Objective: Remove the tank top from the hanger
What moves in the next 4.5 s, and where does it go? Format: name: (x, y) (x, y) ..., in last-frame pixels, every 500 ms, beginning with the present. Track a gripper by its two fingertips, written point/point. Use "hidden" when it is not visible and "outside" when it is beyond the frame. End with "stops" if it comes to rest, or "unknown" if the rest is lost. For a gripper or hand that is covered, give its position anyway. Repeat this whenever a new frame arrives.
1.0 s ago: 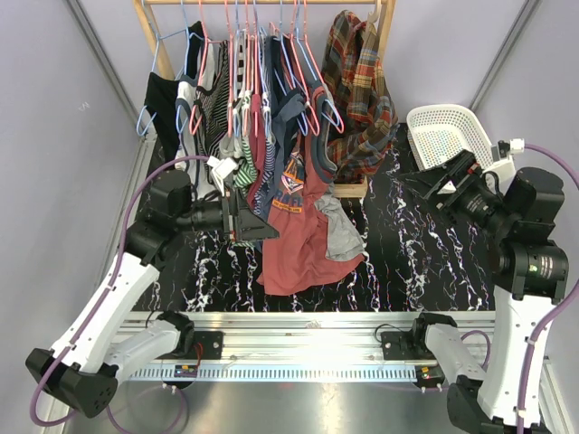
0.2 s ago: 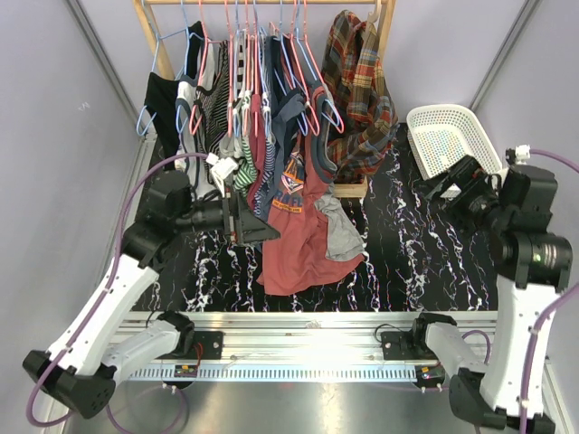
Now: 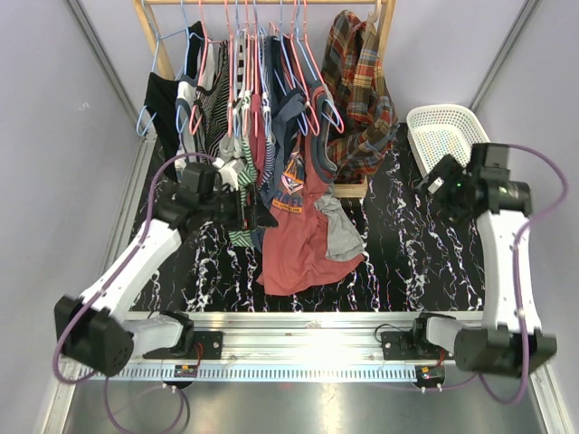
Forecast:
robot's left gripper: (256, 226)/(278, 224) (238, 218)/(263, 217) (252, 216)/(252, 216) (259, 231)/(266, 234) (289, 254)/(287, 262) (284, 245)/(290, 254) (190, 211)/(220, 207) (177, 247)/(207, 238) (167, 211)/(199, 205) (178, 211)/(208, 205)
robot's right gripper: (413, 193)/(438, 217) (418, 193)/(445, 216) (419, 207)/(419, 207) (381, 204)/(389, 221) (353, 217)/(353, 229) (310, 220)/(325, 232) (390, 199)/(422, 215) (379, 235)/(411, 245) (407, 181)/(442, 196) (402, 201)/(436, 215)

